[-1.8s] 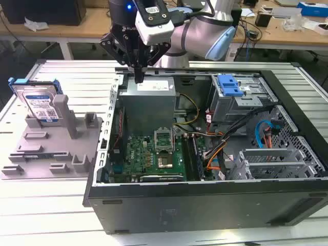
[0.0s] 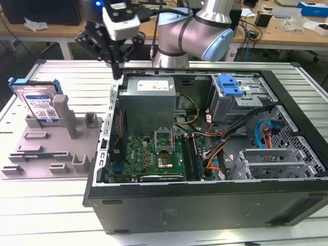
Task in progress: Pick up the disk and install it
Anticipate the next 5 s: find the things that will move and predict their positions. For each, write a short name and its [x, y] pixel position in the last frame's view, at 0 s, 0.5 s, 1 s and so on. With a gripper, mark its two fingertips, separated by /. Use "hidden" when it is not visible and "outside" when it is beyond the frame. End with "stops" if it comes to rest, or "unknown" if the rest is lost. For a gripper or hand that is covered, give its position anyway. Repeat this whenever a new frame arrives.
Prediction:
gripper: [115, 79]/[115, 79] [102, 79]/[101, 79] [90, 78]/[89, 78] [77, 76]/[76, 76] [67, 75]/[67, 75] [56, 74]/[56, 74] [44, 74]/[44, 74] [37, 73]/[37, 73] stops

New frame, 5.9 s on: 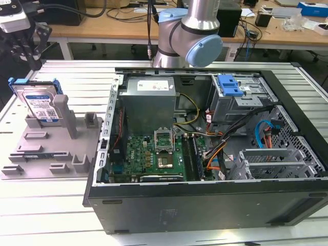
gripper: [37, 73]/[37, 73] [36, 73]/[36, 73] [34, 72]/[33, 72] [32, 72]/[32, 73] [32, 73]/[31, 73] [31, 73]/[30, 73] [33, 73]/[27, 75] [37, 70]/[21, 77] [36, 70]/[21, 78] stops

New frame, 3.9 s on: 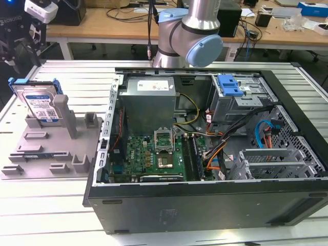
gripper: [36, 70]/[21, 78] [35, 70]/[22, 78] [35, 70]/[23, 79] [35, 71]/[24, 79] [35, 71]/[26, 80] stops

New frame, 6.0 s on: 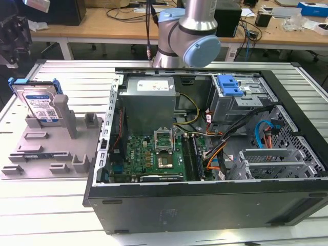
gripper: [29, 72]/[22, 81] [26, 72]/[19, 81] [25, 74]/[18, 83] [25, 77]/[19, 86] [25, 79]/[19, 88] [25, 80]/[19, 89] [25, 81]/[19, 91] [27, 84]/[21, 93] [28, 85]/[22, 95] stops

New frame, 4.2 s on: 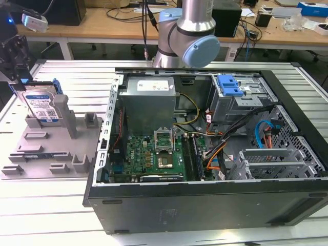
gripper: [28, 85]/[22, 95] [29, 86]/[23, 96] [29, 87]/[23, 97] [30, 88]/[24, 98] [30, 89]/[24, 99] [30, 90]/[24, 99] [31, 91]/[25, 100] stops

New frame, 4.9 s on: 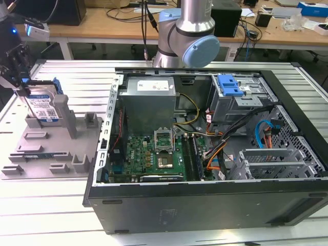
hard disk in blue caddy: [42, 101] [42, 101] [42, 101] [42, 101] [42, 101] [41, 100] [37, 92] [34, 83] [30, 75] [26, 67] [20, 54]
gripper: [31, 93]/[26, 100] [31, 93]/[26, 100] [31, 93]/[26, 100] [31, 93]/[26, 100] [31, 93]/[26, 100] [30, 92]/[26, 99] [26, 85]/[21, 92] [20, 74]/[15, 81] [13, 62]/[7, 68] [7, 51]/[1, 57] outside

